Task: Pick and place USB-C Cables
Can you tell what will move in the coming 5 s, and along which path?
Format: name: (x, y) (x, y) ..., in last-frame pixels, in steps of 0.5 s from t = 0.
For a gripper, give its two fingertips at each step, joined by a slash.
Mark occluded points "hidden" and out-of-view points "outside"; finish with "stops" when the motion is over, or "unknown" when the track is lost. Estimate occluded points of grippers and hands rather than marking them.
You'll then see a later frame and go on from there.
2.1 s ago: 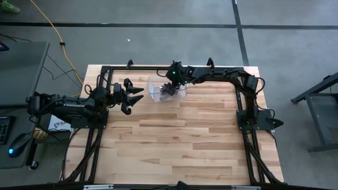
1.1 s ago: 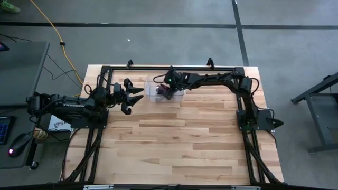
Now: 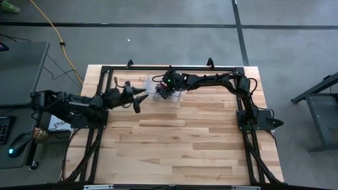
clear plastic container: (163, 88) (163, 88) (163, 86) (162, 85) (161, 83) (160, 81) (156, 78) stops
black cable bundle with red tie: (164, 87) (164, 86) (165, 85) hidden hidden hidden (153, 81) stops
coiled dark red cable: (165, 90) (165, 90) (166, 88) (165, 88) (163, 88) (160, 87) (153, 85) stops
robot's left gripper: (146, 90)/(148, 94) (148, 89)/(148, 89) (149, 91)/(149, 91) (149, 91)/(149, 91) (149, 91)/(149, 91) (149, 91)/(149, 91) (150, 94)/(150, 94) (149, 91)/(149, 91) (148, 91)/(148, 91) (143, 91)/(143, 91) (144, 101)/(144, 101)
robot's right gripper: (162, 90)/(166, 85) (161, 90)/(166, 85) (161, 89)/(166, 85) (157, 86)/(162, 82) (155, 82)/(160, 78) (157, 74)/(162, 70) (158, 71)/(163, 67) (158, 72)/(164, 67) (166, 78)/(170, 72) (181, 87)/(185, 80) (190, 101)/(189, 94)

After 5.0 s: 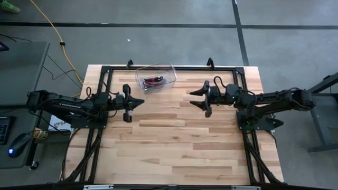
robot's left gripper: (144, 101)/(144, 101) (144, 101)/(144, 101) (144, 101)/(144, 101) (144, 101)/(144, 101) (144, 101)/(144, 101) (144, 101)/(144, 101) (144, 101)/(144, 101) (144, 101)/(144, 101) (142, 100)/(142, 100) (132, 99)/(132, 99) (133, 101)/(133, 101)

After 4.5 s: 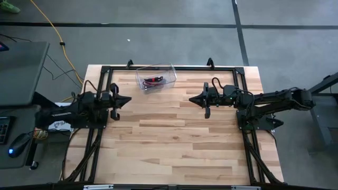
robot's left gripper: (132, 99)/(132, 99) (133, 101)/(133, 101) (133, 108)/(133, 108) stops
robot's right gripper: (189, 100)/(189, 100) (189, 100)/(189, 100) (189, 100)/(189, 100) (189, 99)/(189, 99) (201, 94)/(201, 94) (212, 95)/(212, 95) (212, 98)/(212, 98) (211, 104)/(211, 104) (210, 110)/(210, 110) stops

